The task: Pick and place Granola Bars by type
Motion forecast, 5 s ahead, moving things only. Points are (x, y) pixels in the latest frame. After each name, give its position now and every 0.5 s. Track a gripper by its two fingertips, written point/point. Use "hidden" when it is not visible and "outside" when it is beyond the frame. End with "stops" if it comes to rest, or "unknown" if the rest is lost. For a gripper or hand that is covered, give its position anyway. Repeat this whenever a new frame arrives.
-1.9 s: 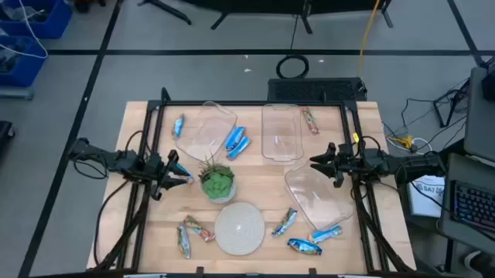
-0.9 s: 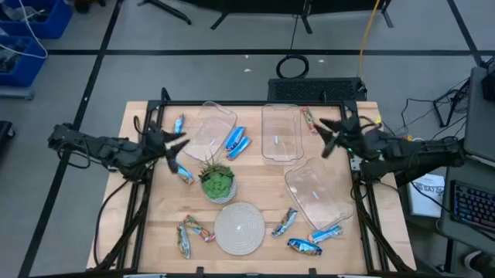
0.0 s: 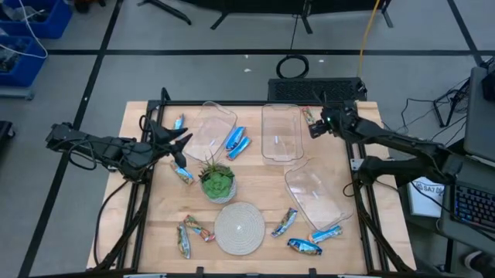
red and green granola bar: (309, 120) (309, 120) (310, 120) (315, 120) (316, 146) (316, 173) (316, 196) (312, 206) stops
red and green granola bar: (199, 229) (199, 229) (199, 229) (199, 229) (199, 229) (199, 229) (199, 229) (199, 229) (198, 229) (203, 231) (226, 210)
robot's left gripper: (189, 128)/(193, 133) (190, 131)/(195, 136) (192, 131)/(196, 136) (192, 128)/(196, 134) (197, 140)/(200, 145) (200, 178)/(200, 184) (192, 216)/(191, 222) (192, 226)/(189, 234) (198, 222)/(191, 235) (201, 224)/(200, 225) (232, 195)/(232, 196)
robot's right gripper: (317, 120)/(325, 117) (311, 125)/(319, 122) (309, 129)/(316, 126) (318, 127)/(318, 127) (333, 144)/(333, 144) (318, 195)/(318, 195) (332, 206)/(332, 206) (328, 211)/(331, 205) (326, 215)/(329, 207) (319, 211)/(321, 204) (308, 173)/(307, 165)

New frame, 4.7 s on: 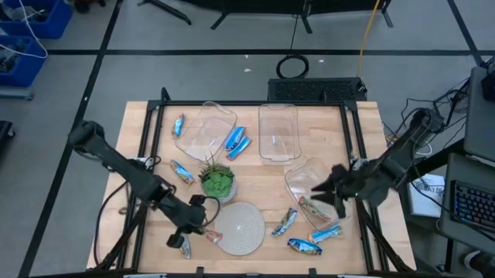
red and green granola bar: (206, 232) (239, 196) (272, 160) (279, 148) (281, 141) (285, 140) (291, 145) (311, 168) (319, 193) (316, 197) (318, 192)
robot's left gripper: (203, 233)/(203, 234) (248, 168)/(248, 168) (279, 157)/(279, 157) (273, 152)/(274, 153) (276, 146)/(276, 147) (281, 150)/(281, 150) (274, 141)/(275, 149) (249, 135)/(256, 146) (236, 137)/(243, 146) (235, 138)/(243, 147) (235, 142)/(243, 150)
robot's right gripper: (311, 197)/(311, 190) (301, 158)/(302, 150) (286, 149)/(288, 141) (290, 151)/(291, 143) (287, 151)/(289, 139) (285, 147)/(287, 138) (293, 140)/(293, 140) (314, 168)/(314, 168) (323, 197)/(323, 196) (322, 209)/(323, 203) (322, 210)/(323, 205)

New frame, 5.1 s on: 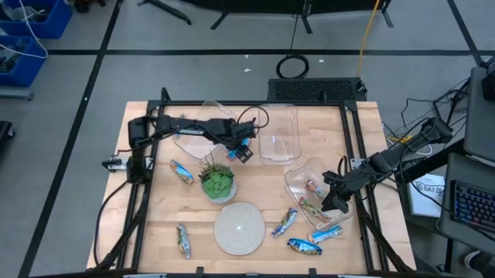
granola bar with blue back and red front: (238, 148) (239, 150) (240, 153) (239, 155) (238, 155) hidden hidden (280, 142) (294, 146) (297, 149) (303, 168)
robot's left gripper: (235, 142)/(242, 150) (240, 149)/(243, 152) (243, 153)/(245, 156) (242, 151)/(248, 159) (238, 150)/(243, 157) (240, 156)/(241, 157) (249, 144)/(249, 145) (283, 148)/(284, 149) (292, 153)/(292, 153) (292, 157)/(293, 161) (274, 148)/(275, 161)
robot's right gripper: (322, 210)/(323, 205) (322, 210)/(323, 205) (323, 210)/(323, 205) (323, 209)/(323, 204) (322, 210)/(323, 205) (322, 209)/(323, 205) (310, 170)/(308, 164) (306, 147)/(306, 137) (296, 149)/(297, 140) (293, 148)/(293, 145) (303, 157)/(303, 156)

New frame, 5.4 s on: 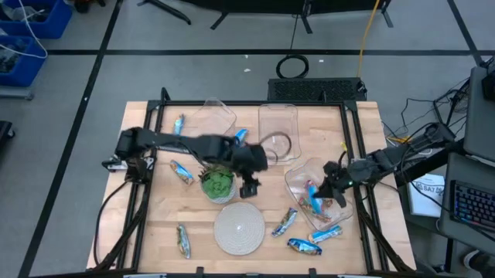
blue and silver granola bar: (285, 222) (285, 222) (285, 222) (285, 222) (285, 222) (280, 216) (271, 202) (253, 168) (249, 157) (252, 161) (255, 154)
robot's left gripper: (259, 173)/(260, 186) (268, 195)/(272, 206) (268, 205)/(274, 215) (243, 197)/(243, 211) (216, 178)/(216, 192) (217, 180)/(219, 194) (226, 169)/(230, 183) (250, 165)/(253, 180) (242, 146)/(249, 158) (252, 150)/(257, 163) (258, 161)/(259, 164)
robot's right gripper: (313, 196)/(313, 195) (321, 205)/(320, 198) (312, 216)/(306, 208) (290, 233)/(284, 223) (288, 230)/(283, 221) (285, 222)/(284, 219) (267, 200)/(267, 199) (251, 170)/(250, 169) (249, 166)/(249, 165) stops

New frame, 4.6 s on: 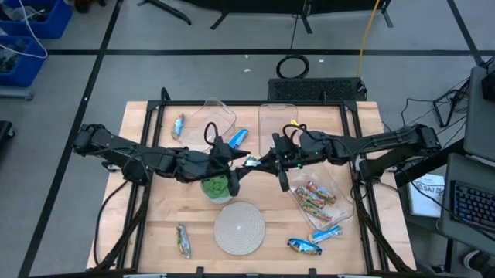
blue and silver granola bar: (253, 162) (256, 152) (259, 141) (263, 135) (270, 144) stops
dark blue granola bar: (304, 246) (304, 246) (304, 246) (304, 246) (304, 246) (304, 246) (304, 246) (304, 245) (303, 244) (303, 244) (298, 235)
robot's left gripper: (252, 151)/(258, 164) (259, 163)/(259, 165) (259, 150)/(259, 152) (269, 128)/(270, 129) (275, 140)/(276, 142) (272, 131)/(276, 142) (256, 167)/(254, 177) (249, 180)/(246, 191) (246, 188)/(243, 199) (246, 188)/(244, 199) (246, 184)/(245, 195)
robot's right gripper: (251, 166)/(251, 165) (251, 168)/(250, 163) (273, 172)/(269, 163) (302, 201)/(296, 192) (299, 231)/(296, 222) (293, 242)/(290, 232) (299, 264)/(298, 254) (290, 251)/(291, 242) (293, 247)/(294, 238) (293, 247)/(294, 238) (291, 241)/(291, 241)

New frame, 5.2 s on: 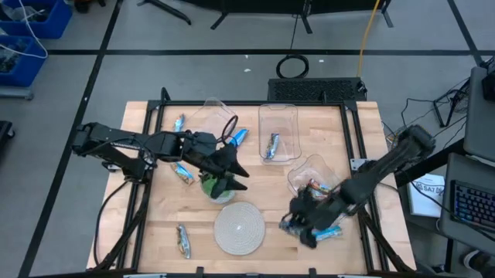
dark blue granola bar: (295, 229) (283, 201) (271, 172) (261, 143) (266, 120) (276, 120) (275, 133) (273, 136) stops
robot's left gripper: (249, 175)/(247, 188) (268, 149)/(268, 163) (275, 156)/(275, 170) (275, 162)/(275, 164) (274, 121)/(275, 122) (283, 129)/(283, 129) (283, 145)/(285, 146) (281, 135)/(284, 137) (246, 141)/(251, 146) (244, 133)/(249, 139) (238, 138)/(244, 143)
robot's right gripper: (287, 226)/(287, 226) (288, 153)/(288, 153) (269, 145)/(269, 145) (265, 142)/(266, 138) (304, 168)/(301, 155) (292, 193)/(288, 182) (295, 193)/(291, 181) (299, 191)/(294, 179) (302, 196)/(297, 184) stops

